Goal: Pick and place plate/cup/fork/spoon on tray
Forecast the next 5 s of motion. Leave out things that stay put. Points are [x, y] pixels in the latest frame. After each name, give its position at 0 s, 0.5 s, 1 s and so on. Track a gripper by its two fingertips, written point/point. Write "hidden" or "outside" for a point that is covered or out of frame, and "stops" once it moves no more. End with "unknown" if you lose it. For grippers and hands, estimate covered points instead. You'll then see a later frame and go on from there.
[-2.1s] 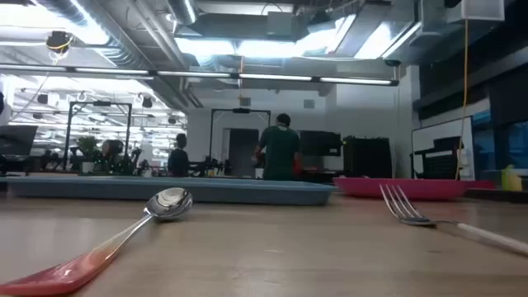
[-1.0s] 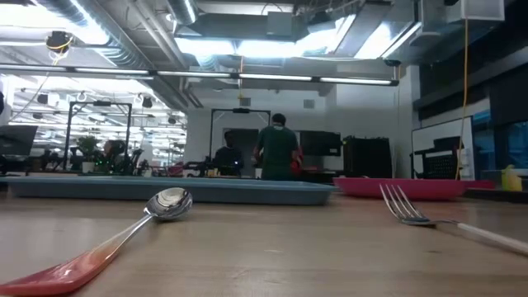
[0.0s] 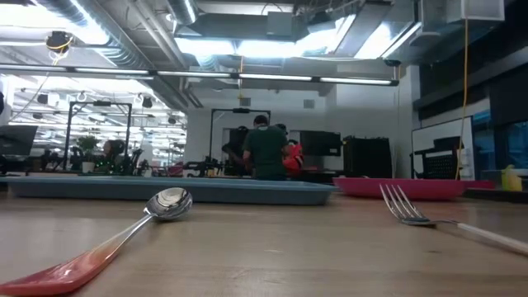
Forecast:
robot's right gripper: outside outside outside [427, 63]/[426, 64] [377, 132]/[377, 132] [347, 150]/[348, 150] [353, 154]/[354, 154] [363, 168]/[368, 168] [361, 180]/[368, 180] [364, 196]/[369, 195] [364, 191]/[365, 191]

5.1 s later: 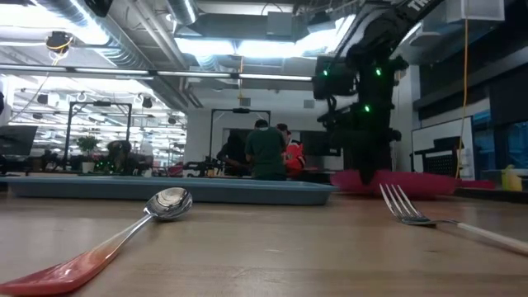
pink plate: [394, 183] [296, 119] [225, 144] [196, 158] [195, 177] stops
robot's right gripper: [361, 183]/[361, 183] [278, 97]/[278, 97] [209, 118]/[209, 118] [183, 138]/[186, 139] [176, 129]/[182, 131] [268, 95]/[271, 99] [392, 57]/[395, 62] outside outside outside outside

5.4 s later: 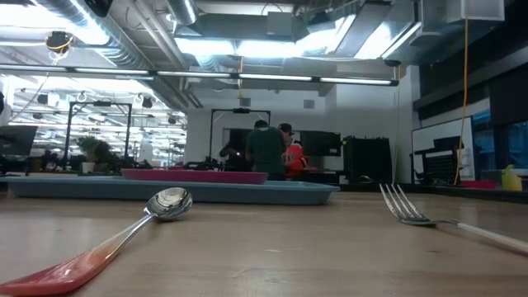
translucent pink cup: hidden hidden hidden [356, 125] [295, 140] [285, 156] [285, 162] stops
robot's right gripper: outside outside [437, 64]/[437, 64] [338, 105]/[339, 105] [286, 119]/[286, 119] [282, 133]/[283, 133] [282, 130]/[283, 129] [296, 97]/[298, 99] [340, 117]/[346, 120] [405, 160]/[423, 165] [433, 207]/[460, 210]

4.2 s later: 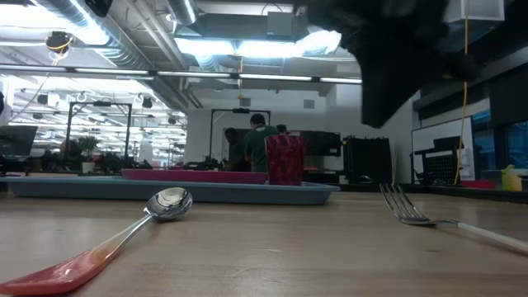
pink plate: [195, 177] [195, 177] [195, 177] [195, 177] [195, 177] [195, 177] [195, 177] [195, 177] [195, 177] [190, 177] [177, 177]
metal fork: [453, 223] [453, 223] [453, 223] [442, 222] [385, 182] [314, 144] [288, 143] [298, 168] [292, 176] [284, 181] [273, 183]
robot's right gripper: [368, 122]/[376, 126] [412, 164]/[437, 169] [438, 222]/[466, 223] [418, 230]/[426, 230] [348, 174]/[348, 174] [297, 141]/[298, 141] [276, 141]/[276, 141] [288, 168]/[289, 168] [283, 183]/[283, 183] [276, 179]/[277, 180] [262, 183]/[262, 183]

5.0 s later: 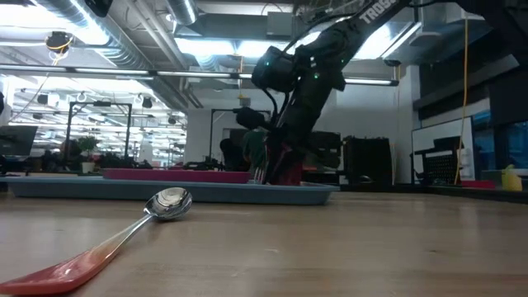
robot's right gripper: [262, 183]/[262, 183] [264, 185]/[267, 186] [270, 188]/[277, 190] [267, 137]/[273, 139] [264, 60]/[268, 63] [255, 25]/[259, 31] [274, 42]/[277, 48] [327, 80]/[325, 87] [391, 123]/[386, 127] [393, 111]/[388, 116] [397, 119]/[393, 123]

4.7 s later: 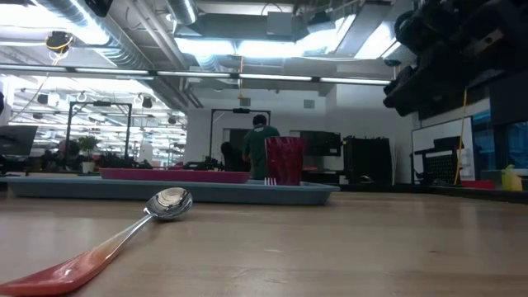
robot's right gripper: [389, 100]/[383, 104] [406, 116]/[402, 119] [424, 77]/[418, 81] [431, 80]/[425, 85] stops

